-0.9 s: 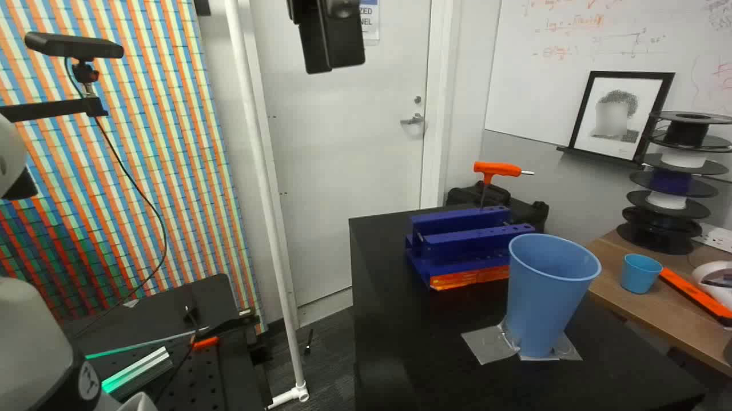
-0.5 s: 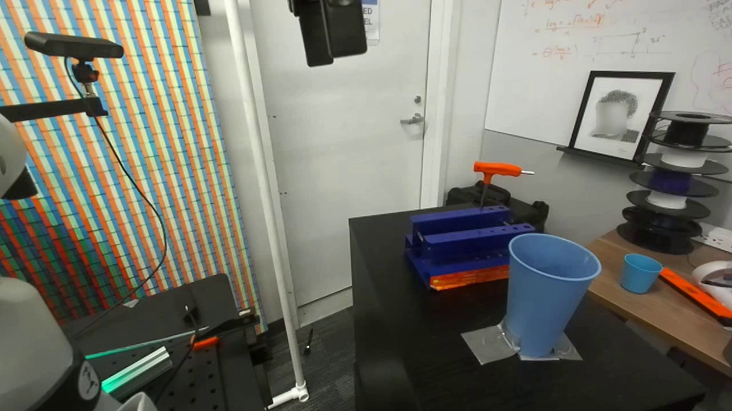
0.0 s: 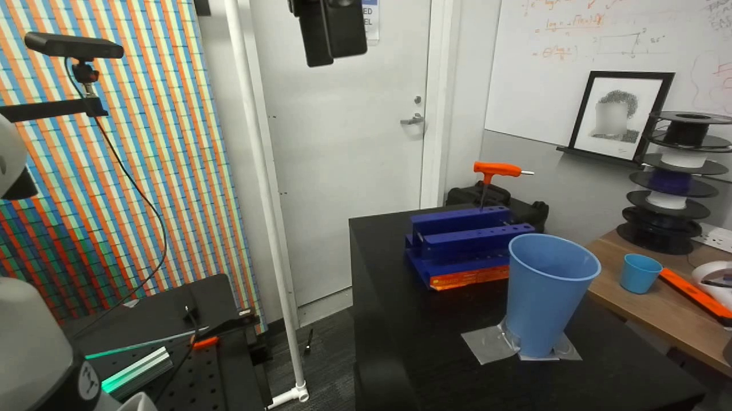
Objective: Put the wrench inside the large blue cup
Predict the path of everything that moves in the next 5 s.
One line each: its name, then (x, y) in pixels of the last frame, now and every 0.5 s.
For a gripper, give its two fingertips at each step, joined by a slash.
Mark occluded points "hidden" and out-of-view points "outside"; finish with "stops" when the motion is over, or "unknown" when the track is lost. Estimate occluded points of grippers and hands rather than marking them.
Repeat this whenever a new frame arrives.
orange T-handle wrench: (492, 184) (492, 184) (492, 184) (492, 184) (492, 184) (492, 184) (492, 184) (492, 184) (492, 184) (494, 169) (497, 151)
gripper: (351, 57)/(324, 69) (351, 57)/(324, 68) (407, 41)/(377, 55) (495, 45)/(470, 40) (522, 98)/(509, 73) (521, 128)/(511, 102) (507, 155)/(502, 129) (495, 183)/(491, 158) (491, 195)/(489, 181) (500, 183)/(500, 180) (505, 159)/(504, 156)

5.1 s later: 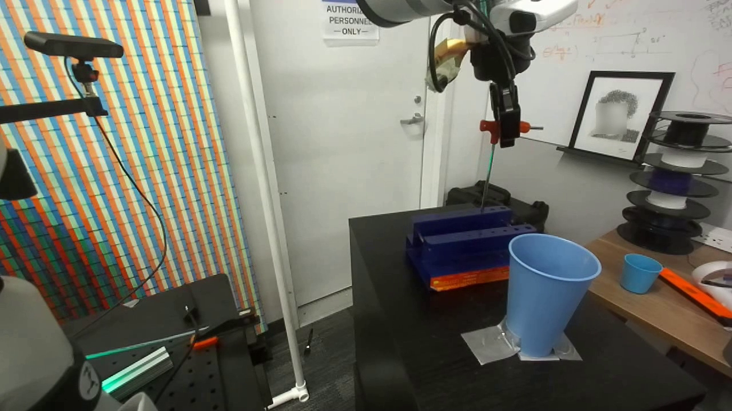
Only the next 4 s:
orange T-handle wrench: (498, 146) (502, 117) (509, 92) (522, 99) (520, 129) (524, 176) (536, 214) (527, 247) (520, 272)
gripper: (506, 151)/(505, 148) (510, 120)/(509, 117) (520, 86)/(519, 84) (545, 81)/(544, 78) (527, 129)/(526, 126) (530, 180)/(529, 176) (565, 228)/(563, 220) (581, 219)/(563, 188) (533, 116)/(505, 98)

